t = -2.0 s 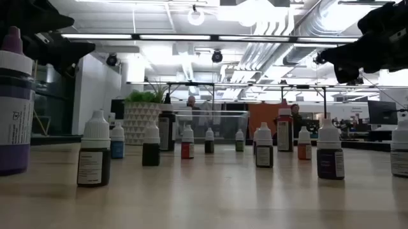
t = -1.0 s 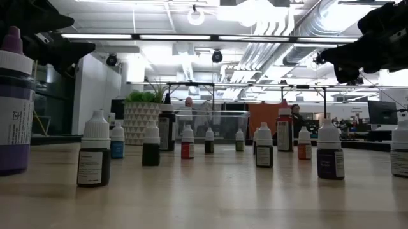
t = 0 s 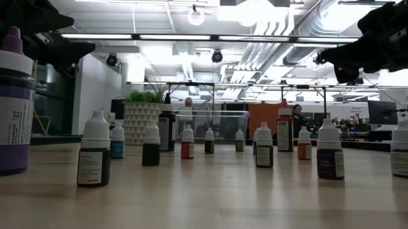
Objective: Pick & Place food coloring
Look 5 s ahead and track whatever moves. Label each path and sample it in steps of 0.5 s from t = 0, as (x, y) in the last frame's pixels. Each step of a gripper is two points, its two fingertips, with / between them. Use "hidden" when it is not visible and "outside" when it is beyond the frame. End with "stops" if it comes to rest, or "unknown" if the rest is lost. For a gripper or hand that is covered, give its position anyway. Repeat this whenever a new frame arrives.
robot's right gripper: (319, 59)/(319, 59) (319, 59)/(319, 59) (320, 48)/(320, 48) (315, 39)/(315, 39) (295, 39)/(295, 39) outside outside outside (161, 40)/(155, 44) (119, 78)/(108, 85) (107, 122)/(99, 120)

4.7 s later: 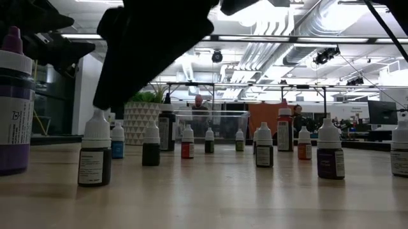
small dark food coloring bottle: (96, 149) (96, 149) (97, 149) (95, 149) (92, 149) (113, 67) (147, 52) (186, 53) (199, 59) (195, 85) (199, 109)
robot's right gripper: (112, 106)/(103, 107) (90, 132)/(87, 128) (103, 137)/(101, 134) (99, 135)/(98, 133) (96, 132)/(96, 132) (110, 49)/(113, 56) (184, 32)/(186, 35) (201, 48)/(202, 49) (199, 54)/(200, 56) (194, 81)/(196, 82) (196, 107)/(200, 108)

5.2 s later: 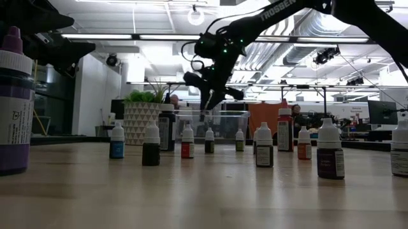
small dark food coloring bottle: (203, 115) (221, 121) (225, 128) (229, 135) (231, 137) stops
robot's right gripper: (202, 111)/(206, 112) (220, 119)/(223, 119) (221, 130)/(224, 130) (228, 131)/(231, 131) (229, 132)/(232, 131) (229, 132)/(234, 132) (227, 128)/(233, 127) (224, 98)/(229, 98) (228, 72)/(231, 74) (232, 54)/(232, 59) (247, 85)/(245, 88)

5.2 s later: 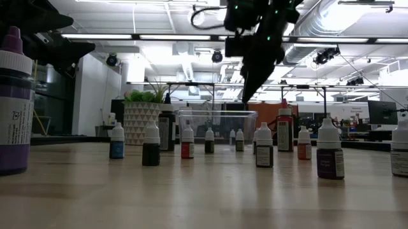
small green food coloring bottle: (240, 141) (240, 141) (240, 141) (240, 141) (240, 141) (237, 135) (226, 115) (215, 77) (207, 59) (215, 73) (231, 103)
robot's right gripper: (245, 103)/(243, 104) (241, 120)/(240, 121) (240, 133)/(241, 133) (238, 138)/(238, 138) (239, 138)/(240, 138) (240, 138)/(240, 138) (226, 112)/(227, 113) (213, 70)/(213, 72) (205, 49)/(204, 51) (209, 67)/(210, 68) (228, 102)/(230, 102)

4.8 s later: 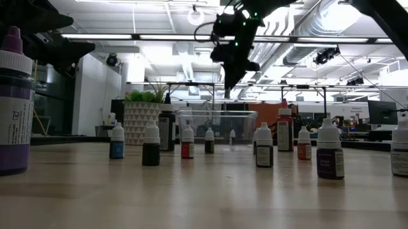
small green food coloring bottle: (228, 90) (234, 118) (236, 131) (236, 134) (235, 135) stops
robot's right gripper: (227, 90)/(229, 90) (232, 118)/(234, 118) (234, 126)/(237, 126) (234, 127)/(237, 127) (232, 130)/(235, 130) (233, 130)/(236, 130) (232, 130)/(236, 130) (231, 127)/(237, 127) (227, 95)/(232, 96) (249, 60)/(250, 64) (285, 62)/(282, 68)

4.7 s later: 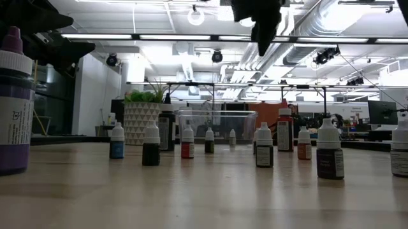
small orange food coloring bottle: (304, 144) (304, 144) (304, 144) (304, 144) (304, 144) (304, 144) (304, 144) (298, 134) (265, 84) (237, 60) (224, 73)
robot's right gripper: (264, 51)/(263, 56) (305, 77)/(300, 82) (329, 113)/(317, 117) (309, 133)/(298, 136) (312, 138)/(297, 140) (307, 144)/(296, 145) (302, 143)/(296, 143) (302, 139)/(297, 139) (262, 83)/(260, 84) (233, 53)/(233, 55) (220, 72)/(221, 73)

